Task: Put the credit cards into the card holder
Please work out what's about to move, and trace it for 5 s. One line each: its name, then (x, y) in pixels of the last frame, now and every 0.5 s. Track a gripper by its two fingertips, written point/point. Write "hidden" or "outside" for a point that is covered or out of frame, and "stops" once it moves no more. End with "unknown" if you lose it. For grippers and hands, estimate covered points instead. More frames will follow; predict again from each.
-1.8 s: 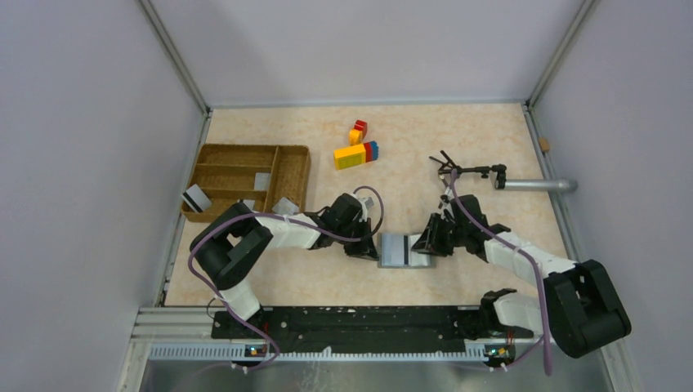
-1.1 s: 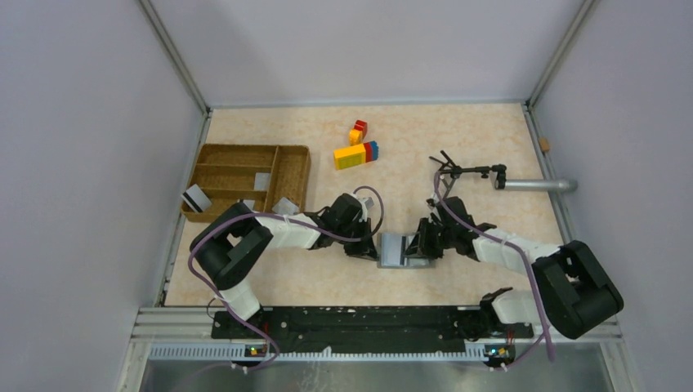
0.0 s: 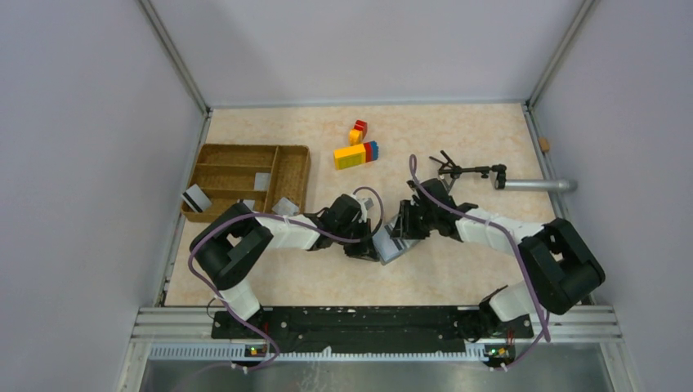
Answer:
grey card holder: (396, 239) (396, 240) (395, 240) (394, 239) (391, 239) (381, 242) (376, 245) (375, 245) (374, 245) (379, 233) (389, 220)
robot's left gripper: (379, 258)/(379, 258) (378, 260)/(378, 260) (371, 257)/(371, 257) (363, 253)/(372, 253) (361, 244)/(374, 242) (359, 243)/(370, 240) (352, 239)/(369, 236) (359, 240)/(363, 240) (361, 240)/(363, 239) (350, 235)/(366, 235) (343, 205)/(358, 213)
robot's right gripper: (391, 236)/(397, 237) (384, 238)/(388, 237) (387, 219)/(401, 216) (418, 226)/(434, 228) (421, 229)/(433, 232) (392, 234)/(404, 234) (378, 246)/(391, 245) (377, 244)/(389, 244) (377, 248)/(384, 250) (380, 244)/(380, 244) (397, 219)/(397, 219)

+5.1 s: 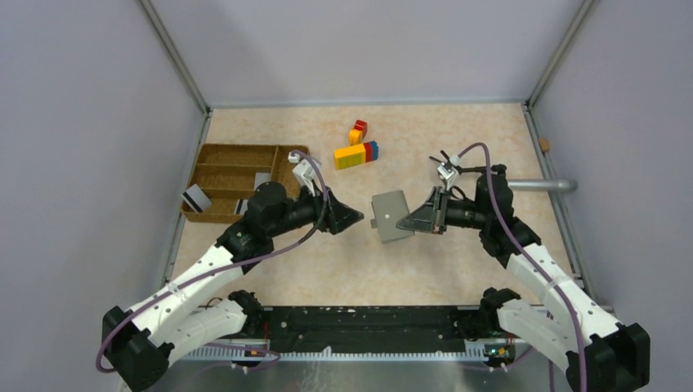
grey card holder: (392, 217) (392, 218) (392, 217) (391, 218) (391, 220) (392, 224) (384, 248) (375, 262) (367, 272) (359, 244) (356, 235)
robot's left gripper: (350, 207)/(363, 214) (361, 214)/(370, 220) (362, 222)/(372, 227) (352, 225)/(364, 231) (358, 218)/(370, 226) (344, 231)/(361, 237) (348, 201)/(364, 221) (363, 242)/(366, 257) (368, 264)/(368, 264) (355, 239)/(356, 239) (352, 228)/(352, 228)
robot's right gripper: (398, 223)/(398, 224) (398, 226)/(398, 226) (398, 223)/(398, 223) (399, 224)/(399, 224) (398, 226)/(398, 226) (398, 228)/(398, 228) (390, 256)/(391, 256) (383, 266)/(383, 266) (375, 268)/(379, 258) (375, 253)/(387, 250) (368, 242)/(375, 239)

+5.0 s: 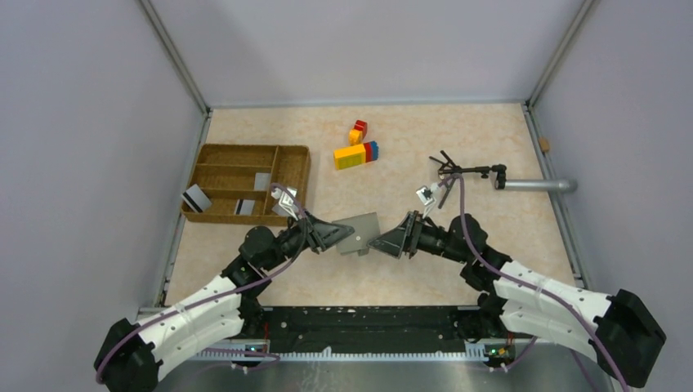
grey card holder: (356, 234) (362, 239) (366, 248) (369, 271) (359, 276) (354, 251) (351, 245) stops
robot's left gripper: (352, 228)/(352, 228) (347, 233)/(354, 231) (340, 226)/(357, 238) (359, 256)/(364, 269) (369, 268)/(369, 268) (359, 240)/(359, 240) (355, 233)/(355, 234) stops
robot's right gripper: (368, 241)/(374, 238) (368, 238)/(368, 238) (381, 256)/(382, 256) (385, 271)/(385, 271) (373, 275)/(373, 274) (374, 262)/(381, 250) (370, 254)/(383, 242) (378, 240)/(390, 237) (385, 240)/(403, 234) (365, 246)/(379, 239) (390, 234)/(402, 234)

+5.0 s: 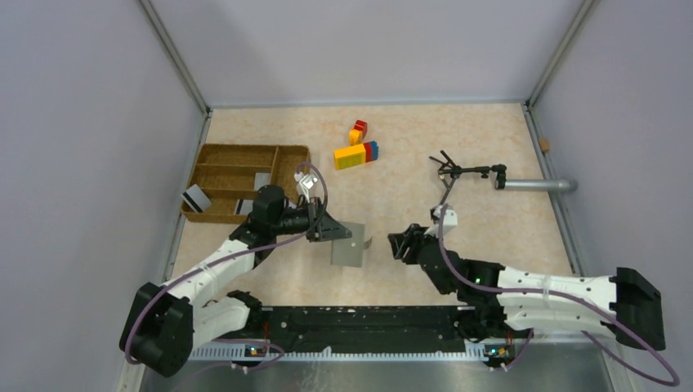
grey card holder: (348, 244) (342, 248) (341, 249) (341, 249) (341, 249) (344, 268) (350, 272) (353, 275) (352, 276) (352, 277) (351, 269)
robot's left gripper: (350, 233)/(350, 232) (344, 238)/(345, 238) (343, 238)/(344, 238) (343, 238)/(344, 238) (343, 239)/(344, 238) (345, 256)/(346, 256) (346, 264)/(358, 261) (340, 274)/(354, 268) (334, 280)/(349, 271) (337, 282)/(350, 271) (338, 268)/(347, 260)
robot's right gripper: (391, 234)/(403, 234) (358, 242)/(364, 241) (361, 251)/(366, 250) (358, 247)/(363, 247) (362, 245)/(362, 245) (373, 261)/(373, 261) (385, 268)/(385, 268) stops

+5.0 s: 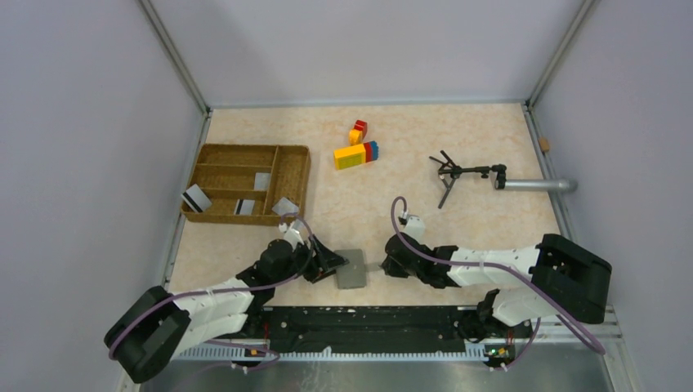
robot's right gripper: (383, 265)/(383, 265) (383, 264)/(383, 264) (380, 262)/(380, 262) (384, 266)/(385, 266) (379, 263)/(383, 264) (379, 261)/(379, 261) (373, 258)/(373, 258) (365, 259)/(365, 259) (361, 260)/(361, 260) stops

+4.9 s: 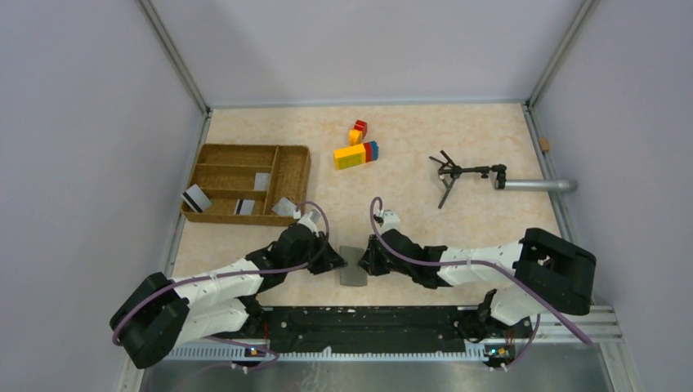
robot's right gripper: (358, 263)/(358, 263) (355, 262)/(355, 262) (356, 264)/(356, 264) (356, 265)/(356, 265) (357, 275)/(357, 275) (361, 275)/(361, 275) (365, 271)/(376, 270) (355, 267)/(366, 264) (358, 265)/(364, 263) stops

